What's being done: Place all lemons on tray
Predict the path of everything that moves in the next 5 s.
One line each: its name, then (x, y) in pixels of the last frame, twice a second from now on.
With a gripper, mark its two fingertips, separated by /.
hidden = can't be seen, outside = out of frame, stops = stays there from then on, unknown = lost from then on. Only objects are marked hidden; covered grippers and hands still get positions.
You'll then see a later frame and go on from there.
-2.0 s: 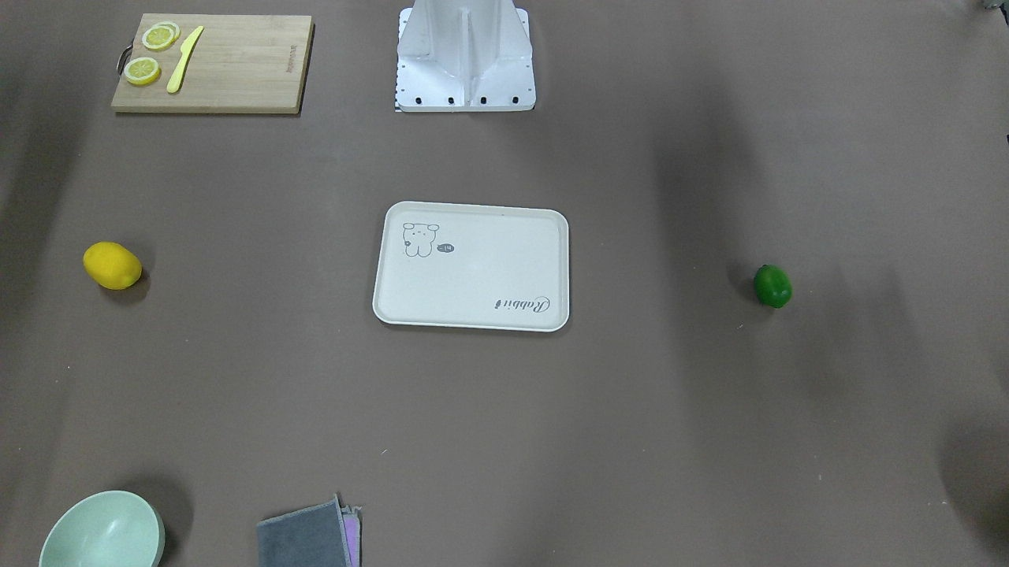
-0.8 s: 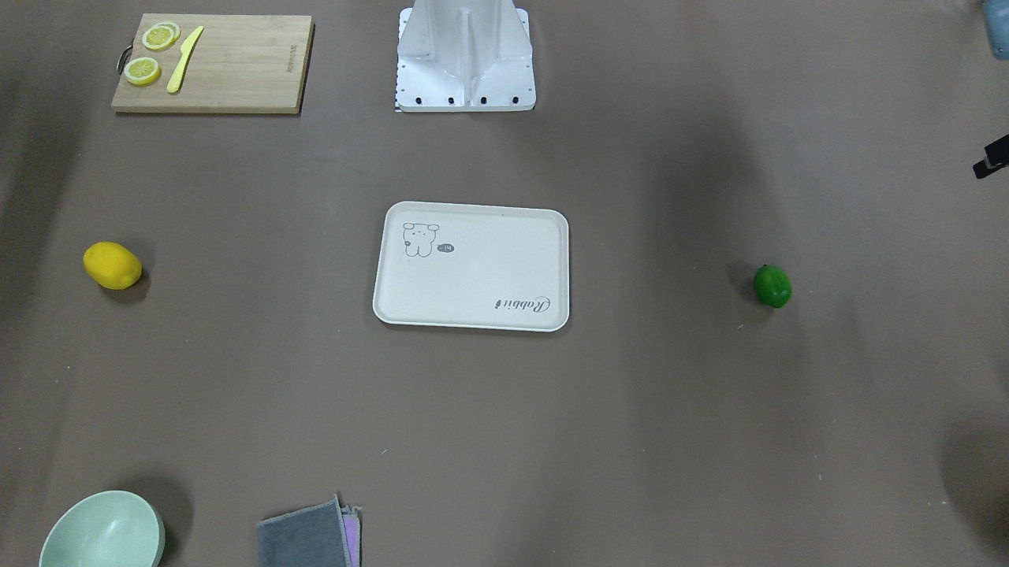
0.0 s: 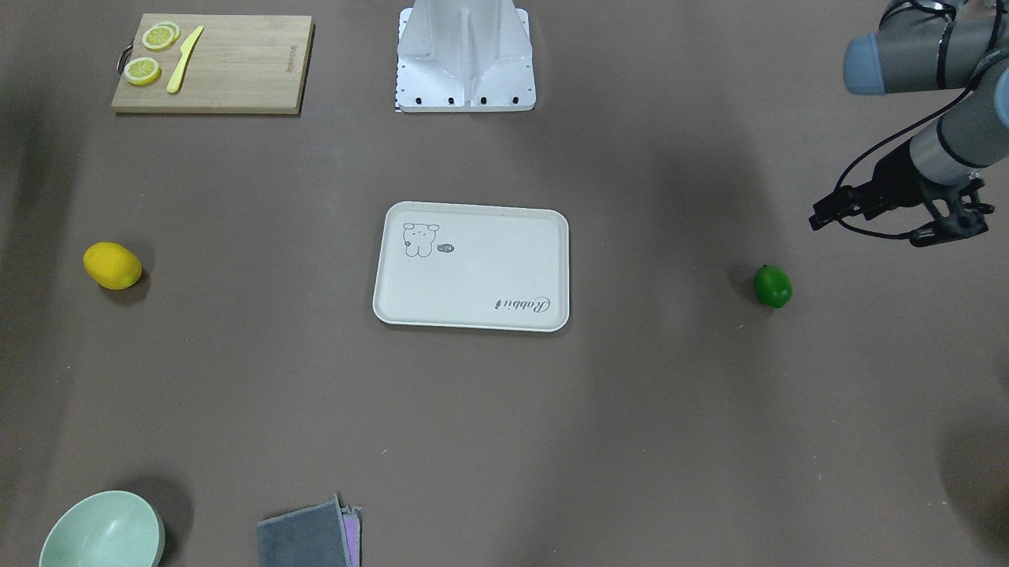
yellow lemon: (112, 265) (112, 265) (112, 265) (112, 265) (112, 265) (112, 265) (112, 264) (112, 264) (128, 264) (215, 270) (311, 270)
green lime: (772, 285) (772, 285) (772, 285) (774, 284) (780, 278) (786, 273) (764, 259) (703, 233) (640, 215) (574, 229) (549, 244)
robot's left gripper: (862, 216)/(813, 224) (807, 249)/(758, 259) (794, 273)/(743, 278) (796, 273)/(750, 275) (784, 275)/(759, 276) (785, 270)/(760, 271) (797, 241)/(770, 242) (749, 211)/(717, 212) (648, 195)/(617, 199) (579, 211)/(551, 218) (551, 226)/(525, 236)
robot's right gripper: outside outside (32, 285)/outside (120, 260)/(62, 280) (134, 243)/(75, 265) (142, 243)/(84, 264) (137, 248)/(78, 268) (140, 251)/(91, 268) (134, 250)/(92, 265) (225, 258)/(183, 269) (356, 253)/(316, 258)

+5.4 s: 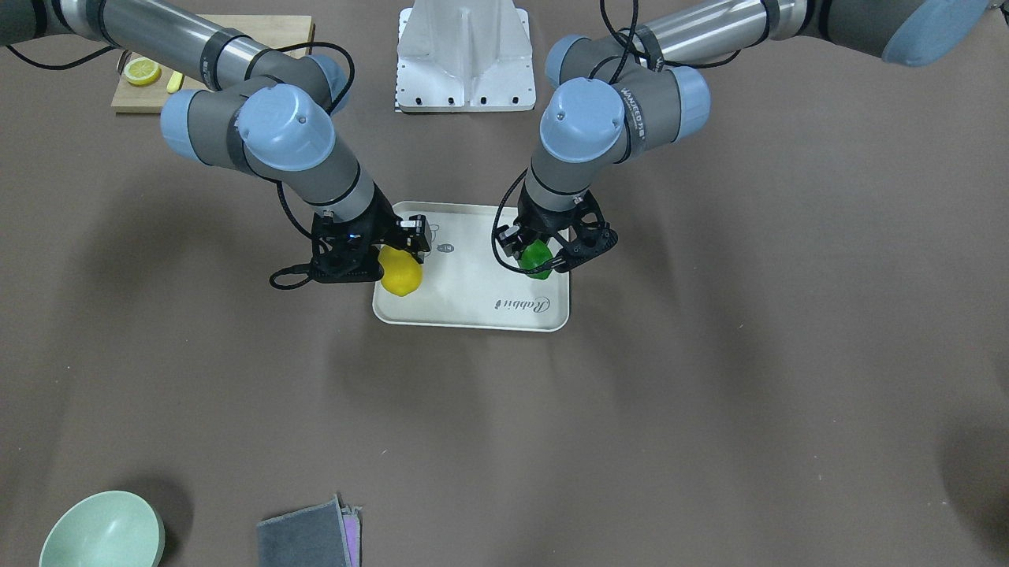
yellow lemon: (399, 269) (414, 258) (429, 247) stops
robot's left gripper: (540, 243)/(517, 254) (550, 238)/(510, 257) (616, 224)/(566, 242) (730, 215)/(678, 226) (863, 228)/(808, 233) (931, 213)/(876, 216) (953, 178)/(901, 179) (998, 174)/(944, 176) outside/(1005, 176) outside/(1007, 168) outside/(1007, 164)
robot's right gripper: (421, 260)/(382, 262) (439, 245)/(401, 247) (445, 245)/(394, 246) (306, 290)/(246, 283) (57, 285)/outside outside outside outside outside stops

